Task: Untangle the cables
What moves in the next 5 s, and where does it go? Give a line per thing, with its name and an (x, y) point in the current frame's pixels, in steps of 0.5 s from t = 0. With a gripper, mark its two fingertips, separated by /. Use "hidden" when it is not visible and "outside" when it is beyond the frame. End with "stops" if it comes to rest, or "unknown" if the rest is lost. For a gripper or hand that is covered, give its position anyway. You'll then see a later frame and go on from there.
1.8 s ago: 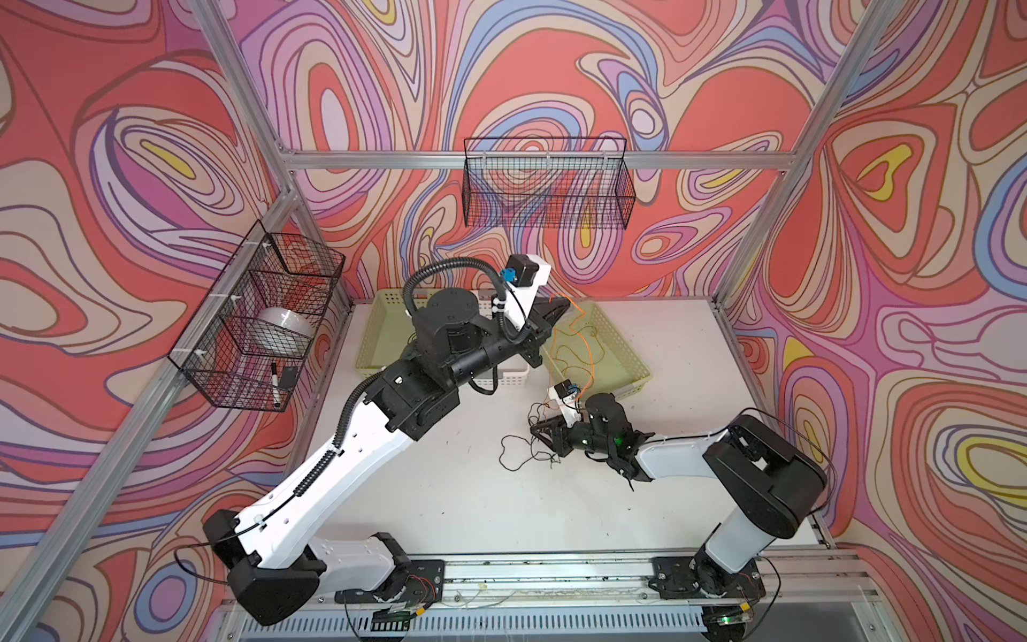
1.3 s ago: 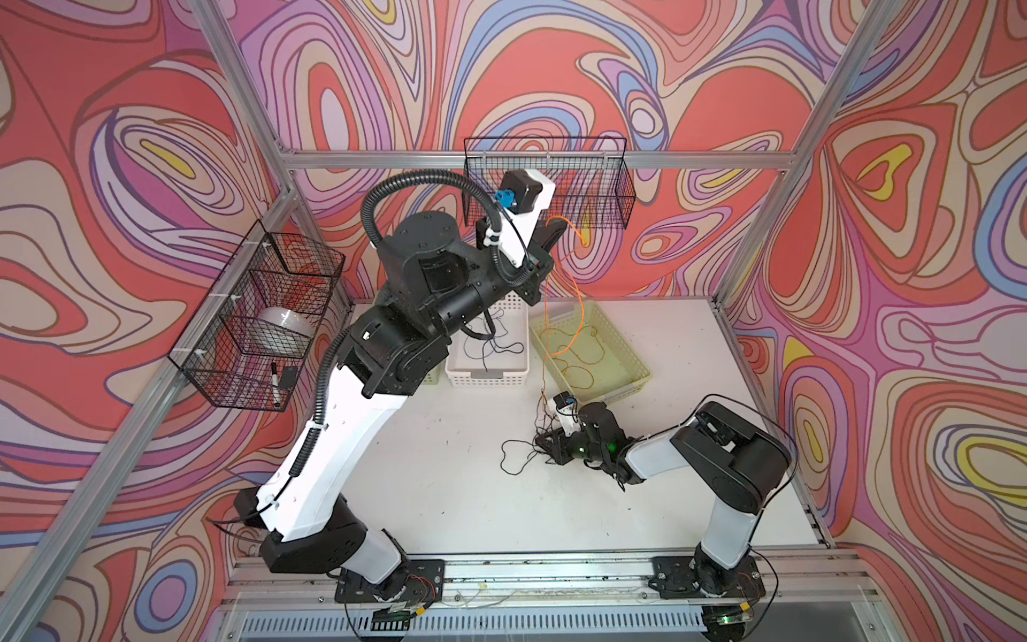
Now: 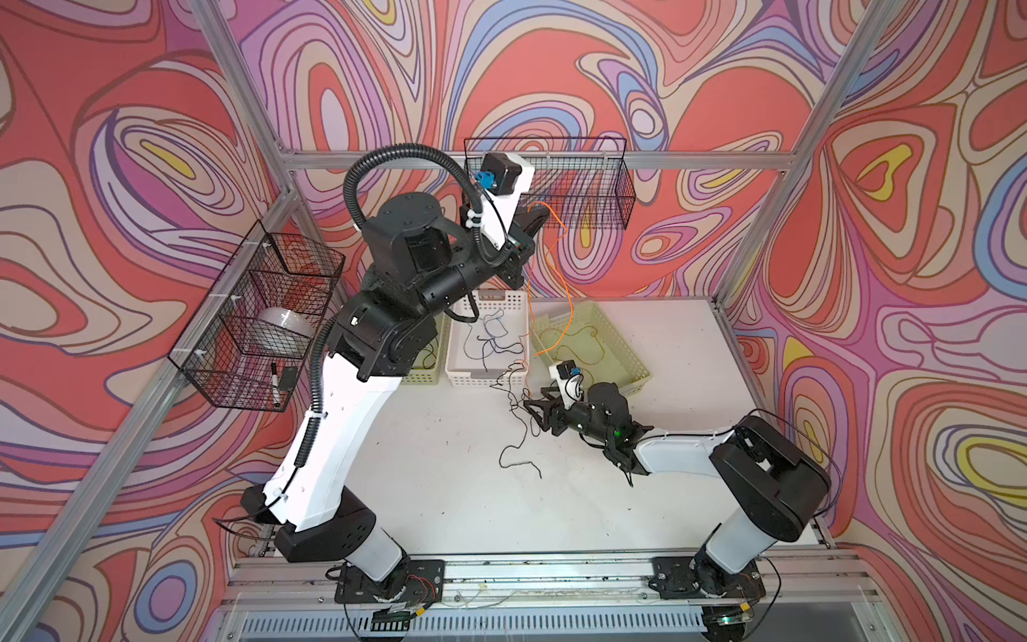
orange cable: (550, 307) (555, 304) (563, 303) (561, 299) (554, 292) (553, 251) (553, 263) (583, 308) (591, 326) (585, 349) (583, 363)
short black cable: (530, 411) (531, 418) (534, 428) (526, 422) (518, 414) (541, 421) (551, 423) (557, 429) stops
robot's left gripper: (549, 212)/(549, 212) (551, 203)/(551, 203) (564, 212)/(564, 212) (571, 212)/(571, 212) (566, 186)/(566, 186) (516, 155)/(516, 155) (531, 181)/(531, 181) (586, 228)/(586, 228) (598, 255)/(598, 255) (590, 301)/(590, 301) (560, 317)/(592, 330)
robot's right gripper: (524, 403)/(540, 392) (525, 416)/(539, 404) (524, 418)/(536, 400) (501, 400)/(510, 385) (502, 407)/(502, 407) (544, 434)/(544, 434) (554, 424)/(568, 417) (585, 429)/(600, 421) (617, 425)/(634, 421) (619, 429)/(636, 426) (623, 426)/(643, 424)

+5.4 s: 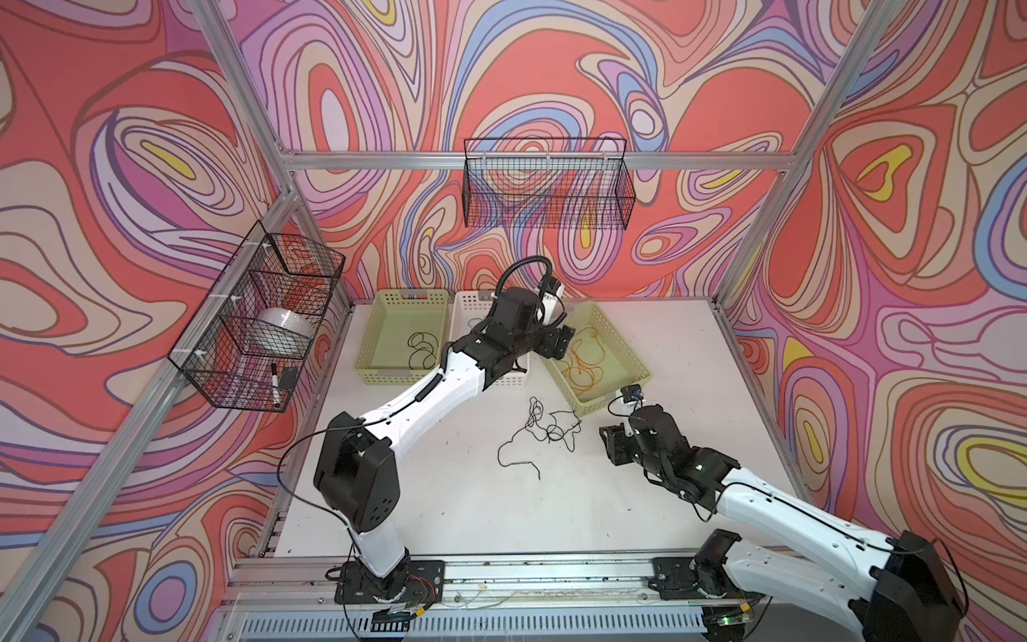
long black cable: (530, 435) (530, 435) (526, 438) (528, 438) (528, 429) (525, 401) (529, 370) (510, 337) (487, 340) (481, 353) (475, 366)
short black cable: (558, 429) (557, 429) (555, 429) (557, 429) (547, 436) (531, 419) stops
robot's left gripper: (543, 316)/(574, 331) (509, 415)/(531, 430) (497, 432)/(514, 442) (506, 444)/(506, 444) (523, 375)/(523, 375) (527, 345)/(527, 345) (526, 257)/(526, 257) (466, 176)/(466, 176) (472, 185)/(472, 185) (475, 187)/(475, 187) (446, 289)/(446, 289)
robot's right gripper: (601, 430)/(619, 426) (573, 425)/(590, 420) (571, 423)/(588, 419) (570, 419)/(588, 414) (537, 414)/(557, 396) (506, 399)/(520, 383) (519, 428)/(519, 428) (528, 439)/(534, 437) (536, 444)/(555, 433) (517, 414)/(537, 402) (517, 411)/(539, 398)

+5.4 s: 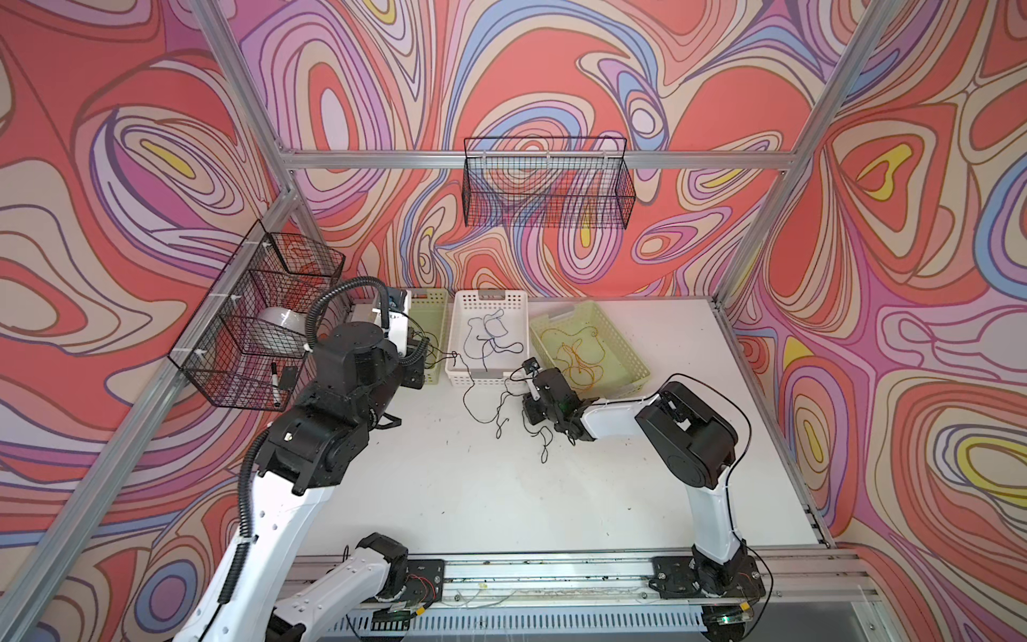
long black cable: (470, 377) (459, 414) (452, 437) (455, 434) (451, 430) (436, 429) (441, 346) (424, 301) (392, 312) (395, 329) (405, 348)
short black cable: (533, 421) (544, 422) (550, 423) (550, 424) (558, 426) (573, 430) (567, 434) (561, 438) (553, 435) (518, 411) (462, 376)
robot's left gripper: (413, 331)/(413, 331) (403, 385)/(439, 389) (478, 396)/(499, 412) (511, 389)/(526, 405) (529, 399)/(531, 401) (497, 325)/(497, 325) (432, 199)/(432, 199) (378, 158)/(378, 158) (389, 252)/(389, 252) (384, 266)/(403, 269) (373, 275)/(416, 274)
robot's right gripper: (525, 398)/(532, 395) (550, 397)/(550, 397) (554, 392)/(554, 392) (556, 394)/(556, 394) (559, 383)/(559, 383) (601, 405)/(601, 405) (576, 425)/(576, 425) (552, 420)/(552, 420) (541, 410)/(541, 410) (516, 372)/(516, 372) (457, 316)/(457, 316)

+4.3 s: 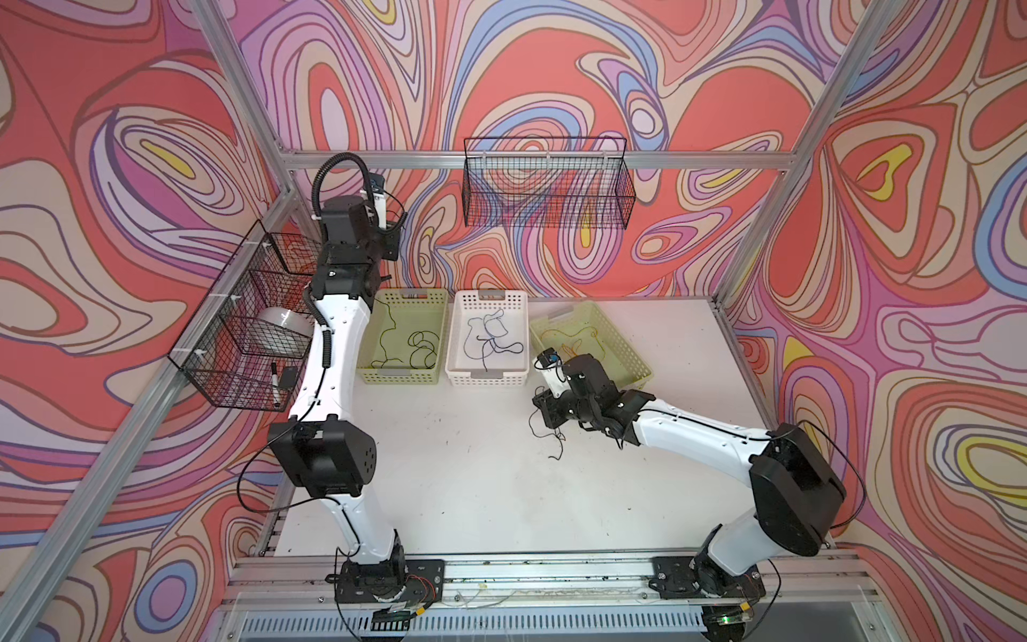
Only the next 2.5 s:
long black cable: (388, 318) (404, 347) stops
short black cable: (547, 429) (473, 385) (445, 363) (422, 346) stops
robot's left gripper: (381, 221)/(381, 221) (384, 292)/(423, 294) (350, 266)/(400, 265) (348, 298)/(398, 294) (361, 320)/(407, 316) (392, 403)/(431, 401)
robot's right gripper: (533, 400)/(533, 400) (482, 338)/(482, 338) (430, 292)/(430, 292) (412, 338)/(423, 318) (423, 346)/(444, 319) (558, 358)/(593, 343)

